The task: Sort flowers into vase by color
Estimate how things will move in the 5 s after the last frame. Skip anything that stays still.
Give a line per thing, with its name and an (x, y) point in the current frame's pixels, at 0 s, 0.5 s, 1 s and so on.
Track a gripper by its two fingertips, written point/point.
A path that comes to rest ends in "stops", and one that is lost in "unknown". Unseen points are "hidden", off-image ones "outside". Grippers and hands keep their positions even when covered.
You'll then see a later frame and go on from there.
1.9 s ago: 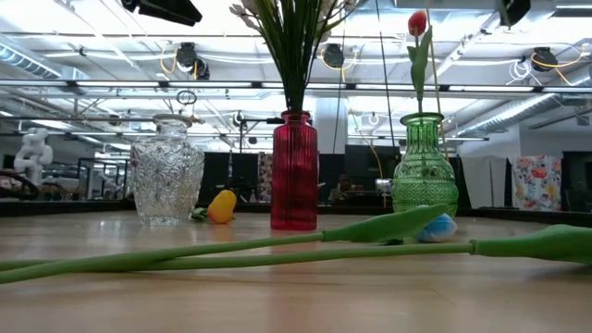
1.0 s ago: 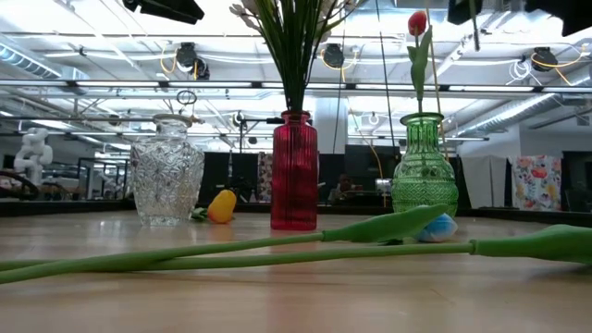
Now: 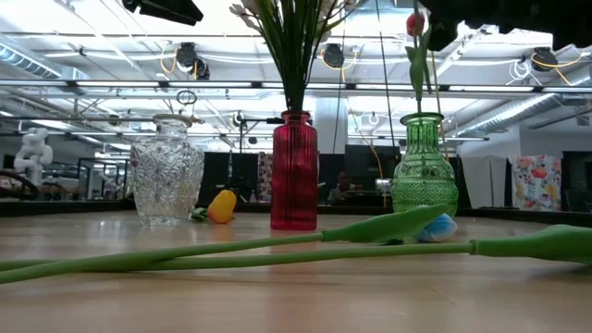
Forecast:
tulip with long green leaves: (422, 44) (415, 56) (407, 65) (403, 64) (398, 63) (397, 63) (401, 64) (405, 64) stops
robot's left gripper: (196, 22)/(202, 18) (196, 22)/(202, 18) (196, 22)/(202, 18) (196, 22)/(202, 18) (196, 22)/(202, 18) (197, 22)/(202, 19) (197, 22)/(202, 18) (195, 32)/(199, 31) (188, 86)/(191, 84) (156, 149)/(151, 152) (163, 180)/(157, 185)
robot's right gripper: outside (398, 11)/(398, 11) (391, 34)/(391, 34) (390, 52)/(390, 52) (393, 71)/(393, 71) (396, 78)/(394, 81) (419, 72)/(413, 78) (451, 70)/(443, 78) (461, 59)/(453, 68) stops

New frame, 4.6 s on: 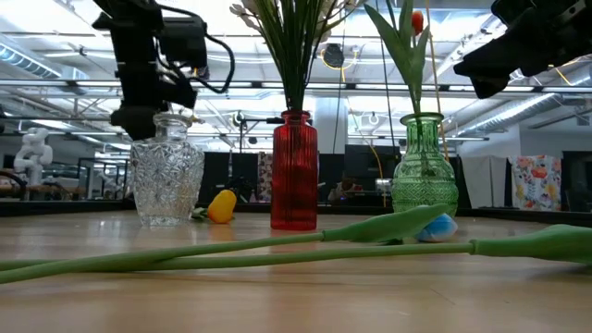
yellow tulip: (207, 210) (207, 210) (207, 210) (209, 210) (225, 212) (225, 201) (224, 149) (219, 91) (203, 28) hidden hidden
robot's left gripper: (156, 153)/(152, 158) (161, 184)/(153, 188) (174, 192)/(157, 198) (164, 212)/(149, 215) (158, 214)/(156, 214) (164, 191)/(164, 191) (160, 146)/(160, 146) (169, 107)/(169, 107) (201, 26)/(201, 26) outside outside
robot's right gripper: (462, 61)/(453, 69) (462, 60)/(453, 68) (462, 60)/(453, 68) (462, 62)/(454, 70) (462, 62)/(454, 70) (462, 62)/(454, 70) (462, 62)/(454, 70) (462, 62)/(454, 69) (451, 10)/(443, 22) outside outside

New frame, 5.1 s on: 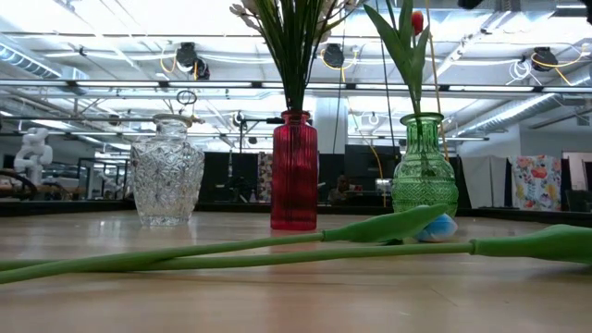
yellow tulip: hidden hidden hidden hidden hidden hidden hidden hidden (502, 10) (473, 21) (455, 53)

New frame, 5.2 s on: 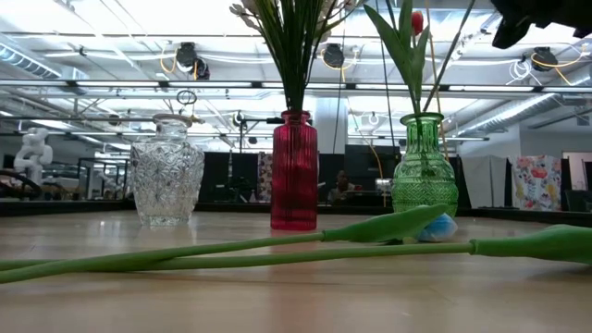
yellow tulip: (450, 55) (444, 56) (439, 58) (437, 60) (436, 62) (441, 63) stops
robot's right gripper: outside outside (444, 2)/(443, 2) (426, 36)/(426, 37) (423, 51)/(423, 52) (423, 58)/(420, 64) (433, 58)/(426, 70) (458, 50)/(441, 72) (498, 44)/(470, 70) outside/(487, 14) (493, 16)/(474, 38)

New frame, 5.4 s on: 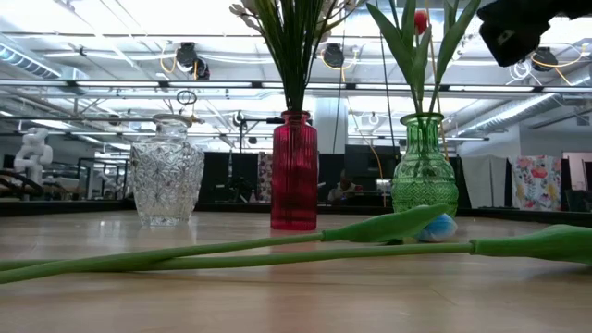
blue tulip: (268, 241) (268, 241) (268, 241) (268, 241) (268, 241) (268, 242) (275, 241) (334, 149) hidden hidden hidden
robot's left gripper: outside outside outside (161, 109)/(153, 69) (267, 153)/(288, 135) (282, 224)/(309, 224) (302, 242)/(319, 245) (299, 234)/(300, 235) outside outside outside
robot's right gripper: outside/(480, 13) outside/(509, 11) outside/(533, 29) (558, 5)/(526, 37) (560, 17)/(529, 49) (559, 33)/(529, 63) (551, 35)/(522, 63) (546, 36)/(519, 63) (530, 33)/(507, 59) outside outside

